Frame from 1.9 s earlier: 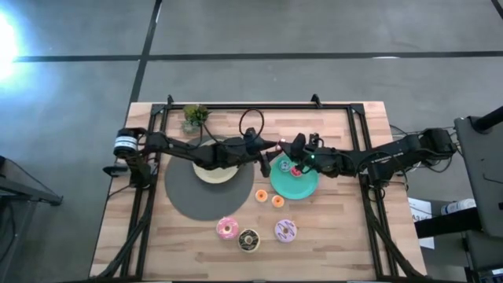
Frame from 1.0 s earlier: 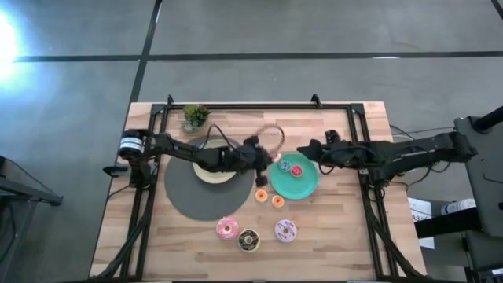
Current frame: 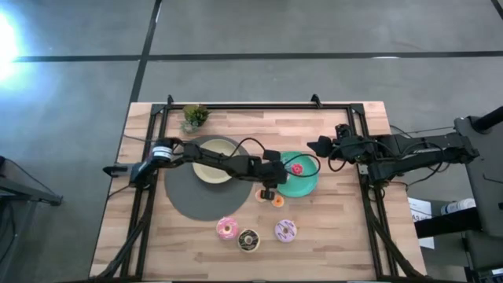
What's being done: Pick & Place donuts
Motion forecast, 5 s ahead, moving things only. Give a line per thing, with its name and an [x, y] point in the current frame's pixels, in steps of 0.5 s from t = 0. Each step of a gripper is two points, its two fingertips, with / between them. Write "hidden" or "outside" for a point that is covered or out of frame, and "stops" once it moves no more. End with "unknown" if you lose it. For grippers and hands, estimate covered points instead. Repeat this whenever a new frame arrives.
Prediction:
small white-iced donut: [277, 201] [277, 201] [277, 201] [277, 201] [277, 201] [277, 201] [277, 201] hidden [261, 182] [261, 176] [261, 169]
robot's left gripper: [282, 173]/[282, 178] [275, 174]/[274, 179] [254, 191]/[253, 196] [245, 193]/[245, 198] [226, 182]/[226, 187] [218, 178]/[219, 183] [218, 178]/[219, 183] [218, 178]/[219, 183] [221, 177]/[222, 182] [236, 170]/[237, 175] [255, 170]/[258, 178]
robot's right gripper: [308, 144]/[313, 146] [308, 147]/[314, 148] [303, 170]/[309, 165] [295, 202]/[297, 194] [277, 221]/[278, 212] [270, 214]/[272, 205] [275, 211]/[277, 203] [274, 205]/[276, 200] [263, 196]/[263, 196] [265, 165]/[266, 165] [260, 164]/[260, 164]

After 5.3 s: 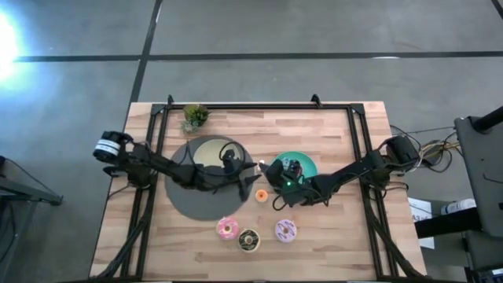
small white-iced donut: [261, 165] [260, 167] [262, 172] [275, 181] [288, 187] hidden hidden [289, 188] stops
robot's left gripper: [257, 164]/[261, 173] [259, 167]/[260, 170] [259, 168]/[259, 168] [274, 183]/[274, 183] [290, 187]/[290, 187] [288, 183]/[288, 183] [285, 181]/[282, 187] [265, 184]/[264, 191] [256, 193]/[254, 199] [261, 196]/[259, 201] [262, 201]/[261, 203]
robot's right gripper: [260, 164]/[260, 164] [259, 165]/[259, 166] [265, 175]/[271, 178] [307, 159]/[316, 161] [316, 148]/[324, 149] [323, 142]/[330, 142] [325, 140]/[332, 140] [325, 141]/[332, 141] [313, 156]/[322, 154] [310, 159]/[319, 158] [310, 158]/[319, 158]

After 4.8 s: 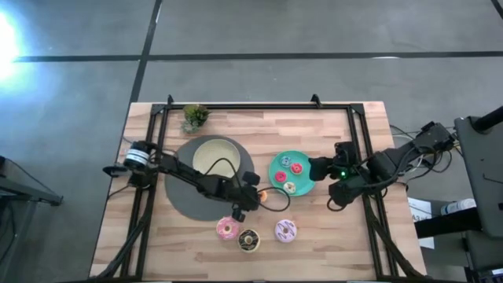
small yellow-orange donut: [261, 196] [264, 192] [262, 182] [258, 178] [262, 178] [265, 178] hidden hidden hidden hidden hidden
robot's left gripper: [261, 197]/[260, 202] [265, 199]/[265, 200] [254, 177]/[254, 177] [256, 177]/[256, 177] [259, 178]/[259, 178] [263, 176]/[263, 176] [266, 172]/[264, 174] [259, 176]/[257, 181] [236, 171]/[236, 175] [232, 173]/[232, 178] [223, 186]/[223, 191]
robot's right gripper: [310, 159]/[319, 158] [310, 158]/[319, 157] [290, 180]/[296, 169] [271, 182]/[275, 170] [265, 187]/[267, 173] [266, 183]/[266, 178] [287, 177]/[287, 176] [301, 190]/[301, 190] [299, 178]/[299, 178] [301, 179]/[304, 177] [303, 169]/[308, 161]

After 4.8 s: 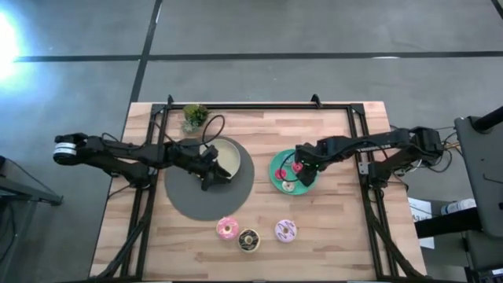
large pink sprinkled donut: [227, 228] [227, 228] [227, 228] [227, 228] [228, 228] [228, 226] [223, 204] [209, 168] stops
robot's left gripper: [231, 175]/[231, 179] [213, 211]/[212, 217] [219, 210]/[220, 215] [225, 220]/[227, 227] [226, 220]/[228, 227] [226, 223]/[227, 225] [223, 204]/[223, 204] [205, 158]/[205, 158] [205, 163]/[206, 163] [200, 158]/[205, 161] [208, 160]/[211, 165]
robot's right gripper: [308, 172]/[313, 165] [293, 177]/[295, 167] [287, 181]/[288, 170] [291, 168]/[293, 158] [295, 168]/[297, 158] [292, 165]/[294, 155] [290, 158]/[292, 148] [294, 152]/[297, 143] [294, 153]/[298, 144] [293, 161]/[295, 151] [303, 206]/[300, 196]

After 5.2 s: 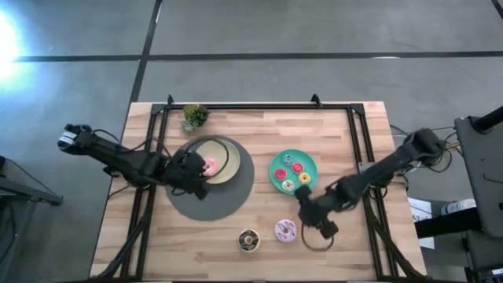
large purple donut: [285, 230] [285, 230] [285, 230] [273, 208] [255, 177] hidden [219, 151] stops
robot's left gripper: [207, 169]/[211, 174] [203, 181]/[206, 187] [202, 182]/[205, 187] [200, 182]/[203, 187] [195, 187]/[198, 192] [194, 180]/[198, 184] stops
robot's right gripper: [305, 222]/[299, 213] [290, 241]/[285, 232] [290, 244]/[286, 234] [282, 225]/[281, 222] [239, 172]/[239, 170] [220, 155]/[220, 153] [217, 155]/[218, 148] [223, 152]/[224, 143] [242, 188]/[238, 178] [266, 218]/[263, 208] [263, 245]/[255, 233]

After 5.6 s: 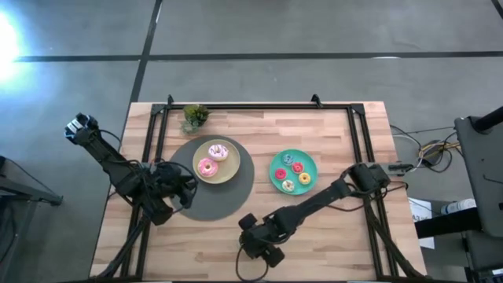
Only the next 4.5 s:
robot's left gripper: [194, 178]/[198, 182] [194, 178]/[197, 182] [192, 176]/[196, 180] [191, 172]/[195, 176] [194, 171]/[197, 176] [201, 175]/[202, 179] [204, 174]/[203, 178] [185, 168]/[182, 172] [185, 158]/[185, 162] [182, 160]/[179, 166]
robot's right gripper: [256, 253]/[248, 243] [257, 249]/[251, 240] [241, 212]/[241, 212] [222, 170]/[222, 169] [223, 173]/[224, 165] [224, 177]/[226, 168] [223, 181]/[225, 172] [237, 178]/[239, 168] [274, 168]/[279, 158] [308, 164]/[310, 155]

